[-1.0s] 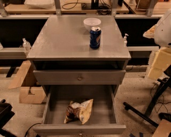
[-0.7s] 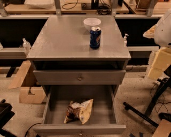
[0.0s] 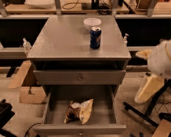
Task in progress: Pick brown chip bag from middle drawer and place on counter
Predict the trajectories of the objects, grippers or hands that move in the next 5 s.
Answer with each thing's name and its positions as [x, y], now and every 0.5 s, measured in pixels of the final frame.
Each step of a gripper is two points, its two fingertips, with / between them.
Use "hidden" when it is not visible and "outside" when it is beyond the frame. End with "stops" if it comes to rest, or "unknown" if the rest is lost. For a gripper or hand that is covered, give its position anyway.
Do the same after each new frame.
robot gripper: [136, 54]/[137, 101] [128, 74]/[128, 119] [123, 82]/[121, 123] [119, 82]/[116, 122] [104, 86]/[99, 121] [92, 90]/[85, 119] [84, 94]/[78, 121] [80, 98]/[74, 122] [80, 104]/[76, 120] [79, 112]/[76, 118] [80, 113]/[77, 117]

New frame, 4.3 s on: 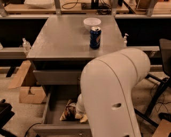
brown chip bag: [77, 111] [77, 112] [77, 113] [77, 113] [77, 106] [80, 93] [89, 85] [88, 82] [83, 66] [76, 44] [67, 22]
robot gripper: [79, 112]/[76, 118] [80, 112]/[77, 117] [80, 113]/[78, 117] [80, 114]/[79, 117] [81, 107]/[79, 109] [85, 94]/[83, 97] [93, 85]/[92, 88] [92, 81]/[90, 84] [86, 65]/[84, 68] [77, 41]/[75, 44] [67, 19]/[65, 22]

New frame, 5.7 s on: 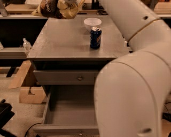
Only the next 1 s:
brown chip bag: [59, 6] [58, 9] [57, 11]
robot gripper: [60, 5]/[58, 7] [58, 8]/[56, 10] [57, 9]/[55, 12]

